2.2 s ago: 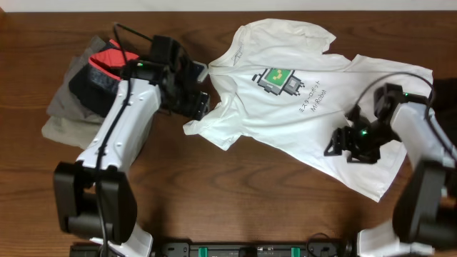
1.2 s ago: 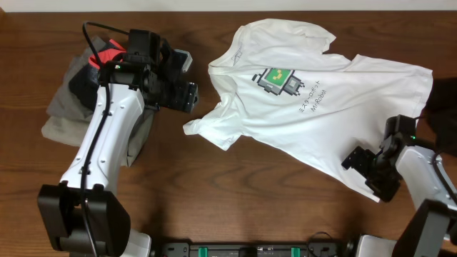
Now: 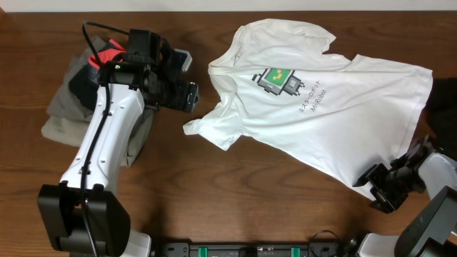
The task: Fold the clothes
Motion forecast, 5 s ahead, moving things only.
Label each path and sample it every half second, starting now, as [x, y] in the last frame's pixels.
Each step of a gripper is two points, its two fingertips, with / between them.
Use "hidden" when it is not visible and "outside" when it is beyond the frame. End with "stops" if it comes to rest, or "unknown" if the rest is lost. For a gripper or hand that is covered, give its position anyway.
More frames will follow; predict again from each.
white T-shirt with robot print: [320, 101] [320, 101] [325, 103] [328, 104] [331, 104] [330, 106] [327, 108] [320, 110] [315, 113] [310, 111] [292, 104]
robot's left gripper: [173, 90]/[198, 99] [173, 91]/[198, 99] [172, 92]/[199, 100] [207, 89]/[230, 99] [238, 130]/[257, 140] [239, 142]/[250, 151] [205, 155]/[206, 155] [182, 149]/[199, 153] [204, 102]/[223, 106] [214, 102]/[215, 103] [178, 84]/[194, 88]
robot's right gripper: [354, 186]/[369, 204] [373, 190]/[373, 190] [429, 176]/[429, 176] [430, 174]/[430, 174] [428, 173]/[428, 173] [427, 171]/[427, 171] [427, 171]/[427, 171] [426, 170]/[426, 171] [426, 169]/[426, 170] [425, 169]/[426, 170] [403, 141]/[407, 145]

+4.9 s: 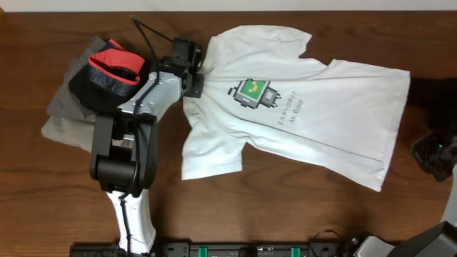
white T-shirt with robot print: [293, 104] [291, 104] [291, 105] [289, 107] [289, 110] [291, 113] [291, 113] [296, 118] [298, 122] [298, 122] [292, 120]
robot's left gripper: [188, 83]/[191, 84] [172, 95]/[192, 99] [185, 126]/[202, 128] [189, 155]/[190, 155] [183, 156]/[196, 157] [179, 149]/[199, 150] [179, 137]/[200, 138] [179, 114]/[205, 115] [188, 83]/[212, 86] [216, 76]/[223, 78] [206, 80]/[208, 81]
robot's right gripper: [412, 149]/[415, 153] [373, 145]/[377, 149] [384, 183]/[384, 183] [382, 172]/[383, 173] [370, 162]/[372, 163] [397, 186]/[398, 187] [373, 148]/[374, 149] [399, 194]/[400, 195] [406, 146]/[410, 152] [362, 120]/[367, 124] [354, 102]/[360, 105]

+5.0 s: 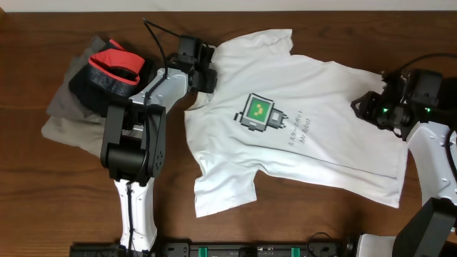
white T-shirt with robot print: [292, 120] [273, 118] [270, 118] [276, 116] [282, 115] [282, 115] [282, 115] [283, 114] [284, 113] [284, 112] [284, 109]
robot's left gripper: [206, 80]/[208, 81] [175, 81]/[199, 83] [163, 59]/[195, 61] [163, 95]/[193, 98] [148, 120]/[181, 122] [164, 174]/[193, 171] [197, 198]/[200, 197] [200, 188]/[200, 188] [201, 171]/[201, 171] [203, 161]/[204, 161] [201, 163]/[201, 163]
robot's right gripper: [354, 102]/[360, 105] [356, 93]/[361, 96] [372, 107]/[377, 110] [366, 92]/[375, 97] [373, 111]/[388, 119] [371, 126]/[386, 136] [368, 130]/[383, 140] [363, 171]/[378, 185] [373, 184]/[386, 201] [373, 192]/[381, 202] [384, 196]/[384, 196]

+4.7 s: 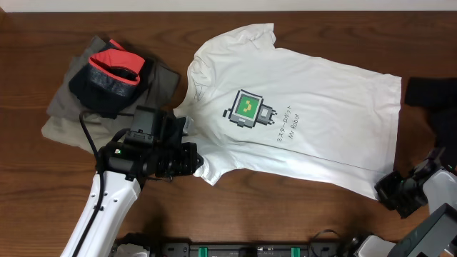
white T-shirt with robot print: [284, 112] [285, 107] [285, 101] stops
robot's left gripper: [203, 160]/[203, 160] [197, 162]/[198, 162] [195, 125]/[196, 125] [205, 97]/[206, 97] [212, 78]/[213, 78] [181, 72]/[211, 76] [159, 25]/[195, 30] [197, 25]/[224, 29] [209, 66]/[209, 66] [197, 88]/[203, 89] [199, 124]/[199, 124]
robot's right gripper: [379, 199]/[379, 199] [392, 189]/[392, 189] [401, 161]/[401, 161] [400, 137]/[400, 137] [391, 132]/[391, 132] [391, 119]/[397, 130] [376, 80]/[388, 89] [376, 67]/[391, 76] [372, 77]/[386, 85] [360, 106]/[374, 115] [353, 114]/[363, 122]

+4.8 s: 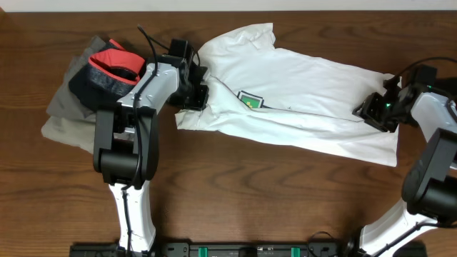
white T-shirt with robot print: [286, 97] [284, 104] [282, 109] [282, 109] stops
robot's left gripper: [201, 107]/[205, 107] [192, 142]/[192, 142] [185, 136]/[186, 136] [173, 99]/[199, 103] [190, 57]/[214, 62] [213, 27]/[233, 34] [220, 43]/[231, 47] [225, 50]/[225, 50] [219, 46]/[219, 46] [217, 54]/[218, 55] [217, 54]/[218, 54]
robot's right gripper: [353, 112]/[364, 120] [361, 130]/[372, 137] [373, 134]/[384, 141] [365, 92]/[381, 101] [361, 91]/[377, 100] [350, 92]/[366, 99] [351, 96]/[367, 103] [353, 96]/[369, 103] [353, 94]/[370, 101] [361, 68]/[380, 74] [369, 71]/[387, 78]

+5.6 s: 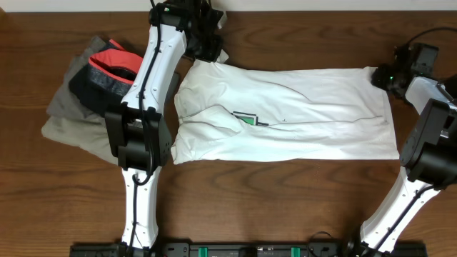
white T-shirt with robot print: [281, 113] [281, 114] [283, 121] [283, 127] [284, 132] [283, 134] [281, 135] [280, 134] [280, 134] [280, 135] [299, 129]
robot's left gripper: [217, 53]/[218, 53] [215, 58]/[216, 58] [210, 81]/[210, 81] [201, 94]/[202, 95] [198, 118]/[198, 118] [197, 123]/[197, 124] [184, 117]/[203, 122] [154, 91]/[176, 94] [154, 87]/[176, 90] stops
robot's right gripper: [374, 75]/[379, 78] [377, 77]/[377, 77] [391, 82]/[391, 82] [398, 99]/[398, 99] [395, 106]/[395, 107] [396, 112]/[396, 112] [392, 108]/[411, 114] [396, 117]/[415, 127] [380, 126]/[394, 133] [377, 135]/[379, 136] [426, 106]/[426, 106]

